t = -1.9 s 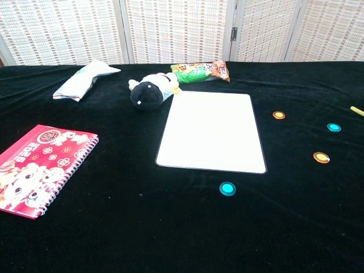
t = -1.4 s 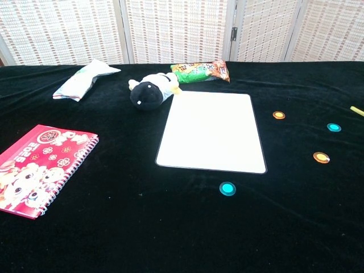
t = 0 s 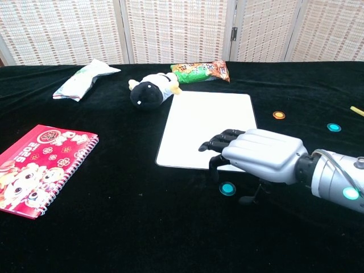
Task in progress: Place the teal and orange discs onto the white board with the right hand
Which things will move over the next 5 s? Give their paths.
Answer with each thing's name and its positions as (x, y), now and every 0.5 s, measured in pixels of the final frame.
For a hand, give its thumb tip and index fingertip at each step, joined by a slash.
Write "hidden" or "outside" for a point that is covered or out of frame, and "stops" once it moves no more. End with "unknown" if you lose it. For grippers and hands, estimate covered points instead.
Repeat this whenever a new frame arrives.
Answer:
teal disc: (227, 189) (226, 188) (227, 187) (222, 170) (212, 151) (206, 158) stops
teal disc: (334, 127) (334, 127) (334, 127) (334, 127) (334, 127) hidden (334, 127) (334, 127) (334, 127) (333, 127) (314, 126)
silver and black robot hand: (241, 201)/(217, 181) (234, 197)/(217, 183) (233, 195)/(218, 183) (227, 179)/(214, 166) (218, 155)/(204, 136) (242, 137)/(214, 98) (324, 119)/(307, 95) (343, 131)/(334, 118) (340, 133)/(332, 121) (336, 133)/(329, 122) (317, 132)/(310, 121)

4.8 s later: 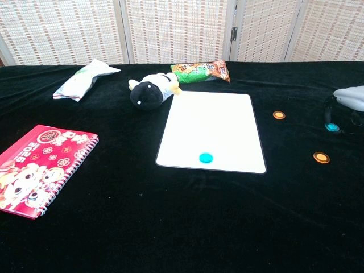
teal disc: (332, 127) (287, 125) (235, 146) (225, 154) (222, 158) stops
orange disc: (321, 158) (321, 158) (321, 158) hidden (321, 158) (321, 158) (321, 158) (321, 158) (321, 158) (315, 154) (278, 136)
silver and black robot hand: (335, 133)/(328, 122) (291, 131)/(283, 119) (241, 153)/(229, 142) (230, 161)/(219, 149) (234, 160)/(204, 127) (292, 148)/(269, 123) (332, 164)/(312, 141) (331, 168)/(315, 150) (328, 166)/(315, 151) (320, 161)/(308, 148) (283, 143)/(272, 131)

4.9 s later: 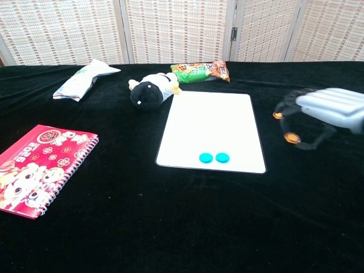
orange disc: (292, 138) (222, 130) (212, 123) (204, 127) stops
orange disc: (279, 115) hidden hidden hidden (279, 115) (279, 115) (279, 115) (279, 115) (279, 115) (275, 111) (244, 115)
silver and black robot hand: (297, 145)/(286, 133) (226, 137)/(217, 125) (215, 130)/(207, 119) (209, 126)/(196, 108) (262, 105)/(250, 85) (289, 115)/(278, 98) (283, 120)/(276, 109) (280, 120)/(275, 110) (281, 120)/(276, 111) (278, 116)/(271, 107) (248, 121)/(239, 112)

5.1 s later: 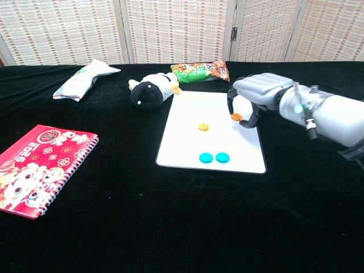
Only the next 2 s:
orange disc: (237, 117) (223, 122) (219, 125) (217, 129) (217, 129)
silver and black robot hand: (241, 122)/(231, 113) (227, 128)/(219, 119) (224, 130)/(214, 119) (237, 121)/(222, 101) (289, 94)/(271, 65)

